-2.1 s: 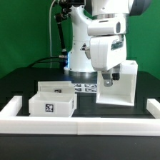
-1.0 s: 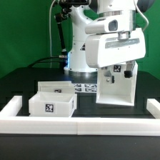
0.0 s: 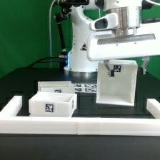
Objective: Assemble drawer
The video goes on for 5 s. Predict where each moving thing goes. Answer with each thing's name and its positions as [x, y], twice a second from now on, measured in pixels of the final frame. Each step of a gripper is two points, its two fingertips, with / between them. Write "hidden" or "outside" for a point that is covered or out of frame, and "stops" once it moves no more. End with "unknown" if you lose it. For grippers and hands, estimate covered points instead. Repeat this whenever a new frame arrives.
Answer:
white drawer housing: [117, 82] [117, 82] [117, 82] [117, 82] [116, 82] [115, 82] [114, 82] [114, 83] [116, 87] [121, 91] [123, 94]
gripper: [116, 75]/[140, 73] [119, 60]/[143, 58] [120, 60]/[143, 59] [120, 60]/[143, 59] [122, 66]/[144, 66] [127, 68]/[139, 68] [131, 68]/[132, 68] [131, 68]/[132, 68] [134, 71]/[135, 71] [141, 75]/[142, 75] [141, 75]/[143, 75]

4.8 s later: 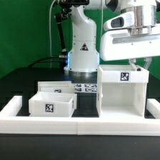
white drawer housing: [122, 93] [124, 96] [120, 95] [118, 95] [123, 94] [128, 94] [134, 94] [139, 95] [142, 96] [142, 97] [142, 98]
gripper: [141, 75]/[142, 74] [143, 77]/[145, 77] [142, 77]/[144, 77] [142, 78]/[144, 78] [144, 75]/[145, 75] [148, 77]/[149, 77] [147, 76]/[149, 75] [154, 79]/[155, 79] [156, 80]/[157, 80] [153, 80]/outside [147, 64]/outside

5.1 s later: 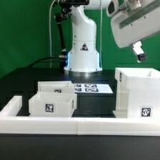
gripper: [145, 60]/outside [140, 59]/outside [130, 58]/outside [95, 63]/[124, 60] [75, 66]/[103, 63] [70, 68]/[98, 66] [64, 76]/[91, 76] [56, 81]/[83, 81] [57, 90]/[82, 90] [56, 92]/[82, 91] [55, 102]/[80, 102]

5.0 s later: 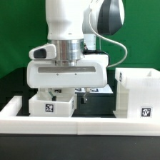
white drawer with knob: [52, 105] [52, 105] [52, 105] [51, 105] [56, 102] [59, 102] [63, 102] [68, 104] [80, 105] [86, 106] [91, 107]
gripper: [55, 102]/[80, 102] [58, 108]/[82, 109] [63, 108]/[78, 109] [70, 109]/[71, 109] [73, 106]/[74, 105] [74, 101]/[75, 101] [75, 102]/[76, 101] [73, 102]/[74, 102] [77, 102]/[77, 102] [79, 103]/[79, 103] [86, 104]/[86, 104]

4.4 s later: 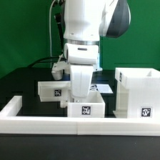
white drawer with knob: [85, 106] [90, 107] [95, 108] [98, 109] [104, 110] [105, 111] [110, 111] [112, 111] stops
gripper: [77, 103]/[76, 102] [87, 104]/[87, 103] [87, 106]/[87, 105] [90, 107]/[90, 107] [94, 108]/[94, 107] [95, 109]/[94, 108] [99, 109]/[98, 109] [103, 109]/[102, 109] [102, 111]/[101, 107] [104, 109]/[101, 101] [100, 97]/[96, 89]

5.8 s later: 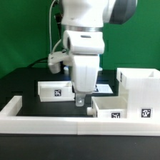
white drawer with knob: [112, 112] [112, 112] [112, 112] [115, 112] [118, 112] [127, 111] [134, 111] stops
gripper: [79, 103]/[75, 93] [76, 109]/[73, 98] [82, 114]/[80, 102] [94, 117]/[90, 105] [96, 118]/[92, 106] [109, 117]/[103, 106] [112, 118]/[105, 107] [112, 118]/[104, 107] [76, 110]/[73, 100] [67, 91]/[68, 83] [64, 91]/[70, 82]

